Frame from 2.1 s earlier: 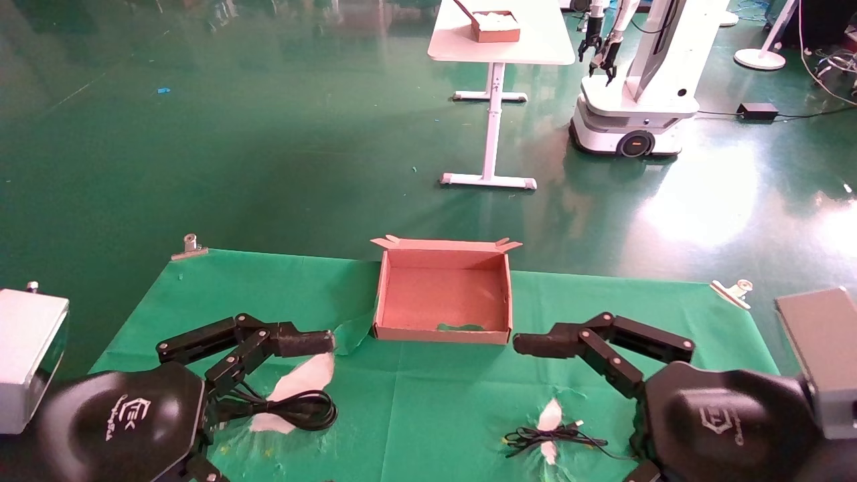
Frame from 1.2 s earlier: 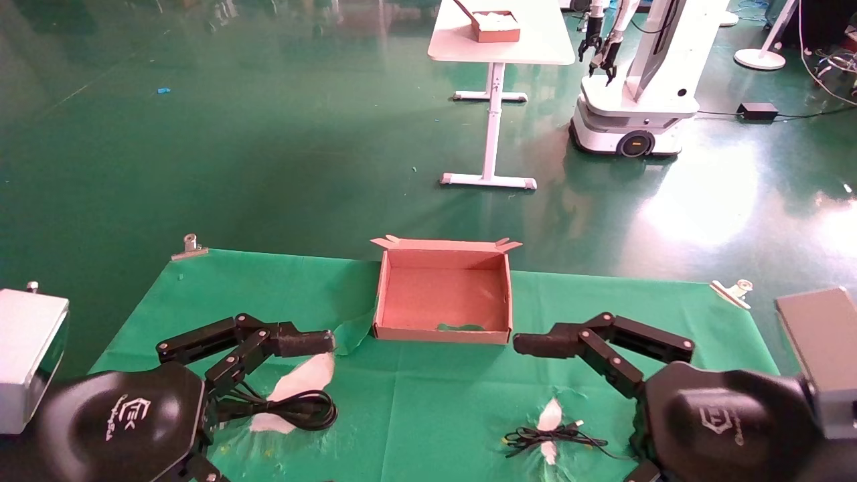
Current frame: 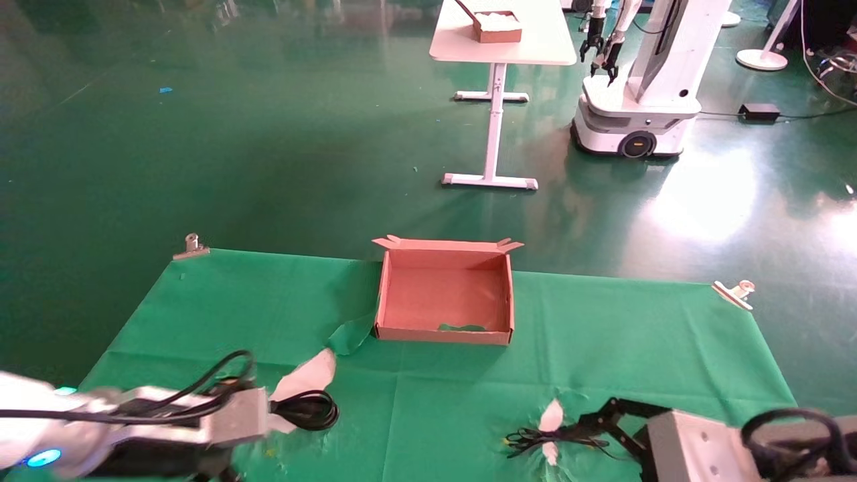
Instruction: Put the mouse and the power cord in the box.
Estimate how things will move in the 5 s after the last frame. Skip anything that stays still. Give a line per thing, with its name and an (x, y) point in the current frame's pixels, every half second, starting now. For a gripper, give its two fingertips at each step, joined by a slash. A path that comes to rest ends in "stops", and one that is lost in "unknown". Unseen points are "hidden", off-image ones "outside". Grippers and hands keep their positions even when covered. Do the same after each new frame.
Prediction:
black coiled power cord: (274, 408) (274, 408) (274, 408) (274, 408) (274, 408) (275, 408) (276, 405) (278, 398) (279, 393) (309, 368) (387, 308)
black wired mouse: (660, 439) (660, 439) (660, 439) (660, 439) (660, 439) (660, 439) (660, 439) (661, 440) (663, 440) (668, 411) (680, 337)
robot's left gripper: (276, 478)/(280, 414) (274, 430)/(277, 377) (272, 421)/(274, 370) (275, 423)/(277, 372) (275, 423)/(278, 371) (275, 422)/(278, 372) (276, 419)/(279, 375) (279, 410)/(281, 384) (280, 402)/(281, 392) (317, 347)/(316, 339) (430, 266)/(428, 258)
robot's right gripper: outside/(571, 432) outside/(590, 428) outside/(591, 435) outside/(592, 451) (574, 476)/(560, 415) (562, 461)/(549, 406) (559, 458)/(548, 409) (555, 449)/(549, 421) (551, 438)/(549, 429) (550, 364)/(550, 360) (610, 250)/(610, 246)

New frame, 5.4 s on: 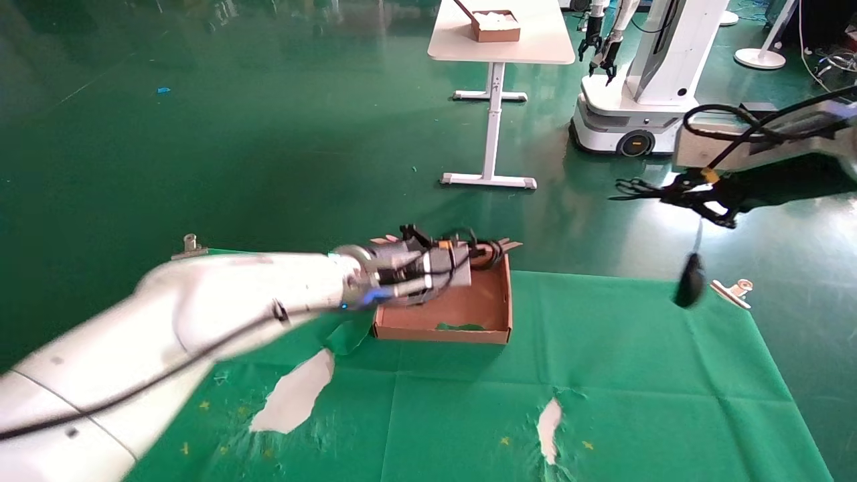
black coiled power cord: (449, 260) (435, 284) (475, 340) (480, 339) (481, 337) stops
black wired mouse: (690, 278) (649, 261) (659, 305) (603, 266) (554, 278) (513, 302) (495, 304) (490, 311) stops
robot's left gripper: (441, 272)/(441, 264) (442, 274)/(442, 262) (442, 281)/(442, 255) (407, 271)/(403, 230) (333, 271)/(323, 227) (332, 273)/(322, 228) (332, 273)/(321, 229) (332, 273)/(322, 228) (337, 288)/(325, 244) (369, 358)/(350, 316) (400, 390)/(377, 346)
robot's right gripper: (663, 204)/(664, 199) (674, 198)/(675, 194) (654, 200)/(654, 195) (615, 185)/(615, 181) (511, 161)/(512, 157) (466, 230)/(466, 226) (465, 247)/(464, 242) (467, 249)/(466, 233) (463, 268)/(461, 229) (449, 297)/(459, 242) (457, 320)/(475, 258)

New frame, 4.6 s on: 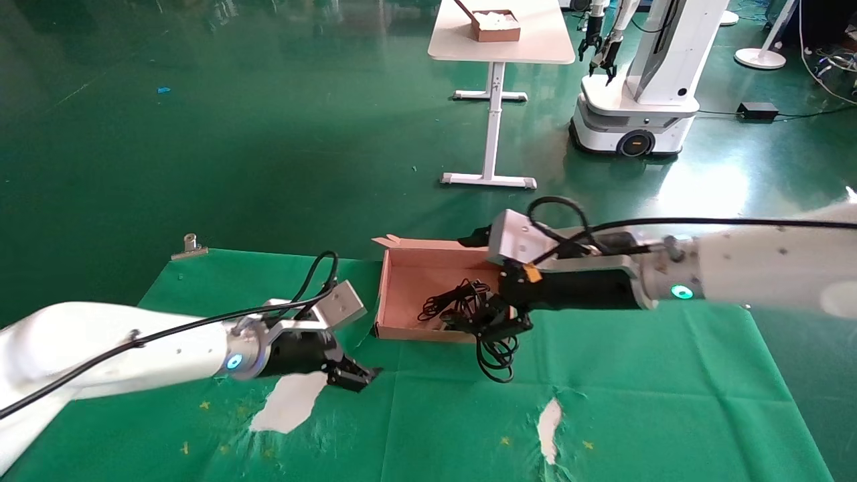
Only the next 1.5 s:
robot's left gripper: (377, 368)/(356, 326) (403, 392)/(379, 347) (387, 406)/(368, 339) outside/(320, 361)
robot's right gripper: (449, 301)/(461, 245) (461, 326)/(480, 262) (493, 384)/(510, 299) (524, 467)/(530, 349)

